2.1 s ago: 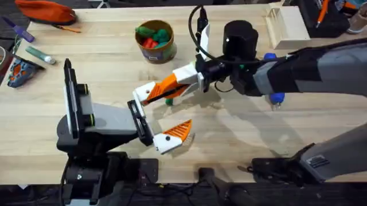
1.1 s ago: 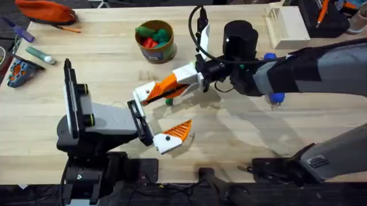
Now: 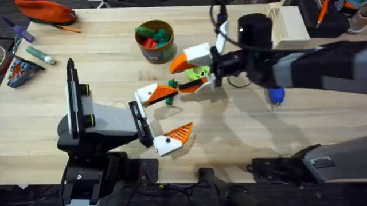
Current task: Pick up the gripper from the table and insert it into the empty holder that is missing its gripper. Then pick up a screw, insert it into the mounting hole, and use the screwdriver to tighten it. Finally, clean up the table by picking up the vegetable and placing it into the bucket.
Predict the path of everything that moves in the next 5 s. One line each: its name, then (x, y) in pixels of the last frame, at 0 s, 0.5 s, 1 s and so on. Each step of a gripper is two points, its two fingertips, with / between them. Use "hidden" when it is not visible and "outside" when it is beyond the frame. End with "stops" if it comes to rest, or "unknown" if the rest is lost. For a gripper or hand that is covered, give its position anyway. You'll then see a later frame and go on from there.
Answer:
robot's right gripper: (173, 71)/(179, 87) (206, 58)/(216, 72) (221, 52)/(247, 48) (208, 66)/(230, 59) (199, 72)/(216, 65) (199, 74)/(211, 70) (200, 75)/(207, 72) (200, 75)/(205, 73) (201, 73)/(203, 73) stops

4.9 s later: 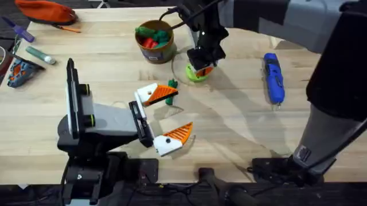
robot's right gripper: (202, 73)/(202, 73) (203, 70)/(203, 70) (205, 66)/(205, 66) (210, 47)/(210, 47) (173, 54)/(173, 54) (162, 65)/(162, 65) (152, 78)/(152, 78) (149, 79)/(149, 79) (145, 81)/(145, 81) (144, 85)/(144, 85) (146, 84)/(146, 84)

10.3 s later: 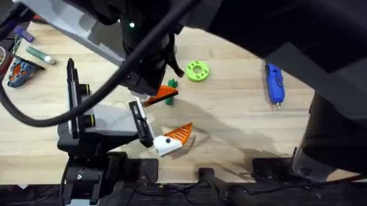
robot's right gripper: (146, 88)/(146, 88) (147, 88)/(147, 88) (147, 88)/(147, 88) (146, 90)/(146, 90) (148, 92)/(148, 92) (148, 93)/(148, 93) (145, 98)/(150, 86) (144, 102)/(156, 71) (152, 77)/(172, 47) (173, 61)/(199, 34) (227, 61)/(259, 50)

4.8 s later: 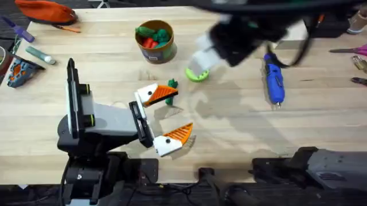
orange gripper finger: (161, 94) (161, 94) (161, 94) (162, 95) (165, 101) (167, 107) stops
small black screw: (150, 93) (150, 93) (150, 93) (150, 94) (152, 100) (155, 106) stops
robot's left gripper: (179, 94)/(194, 124) (179, 94)/(194, 124) (179, 94)/(194, 124) (179, 94)/(194, 124) (179, 94)/(194, 124) (185, 106)/(187, 110) stops
robot's right gripper: (201, 64)/(229, 44) (252, 62)/(285, 58) (262, 61)/(296, 60) (262, 61)/(296, 60) (262, 61)/(296, 60) (262, 61)/(296, 60) (262, 61)/(296, 60) (262, 61)/(296, 60) (275, 65)/(312, 65) (278, 62)/(313, 62) (266, 69)/(295, 69)

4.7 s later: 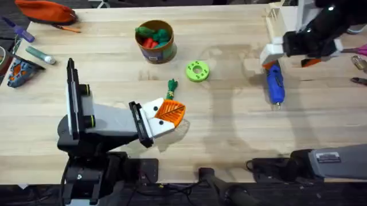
blue electric screwdriver: (274, 80) (274, 80) (274, 80) (274, 80) (274, 80) (274, 80) (274, 76) (276, 66) (284, 31) (273, 10) (257, 14)
robot's right gripper: (270, 66)/(301, 65) (267, 69)/(294, 69) (261, 72)/(286, 72) (260, 72)/(284, 72) (261, 74)/(281, 73) (270, 73)/(272, 73) (271, 73)/(271, 73) (273, 59)/(274, 59) (280, 12)/(281, 12) outside outside

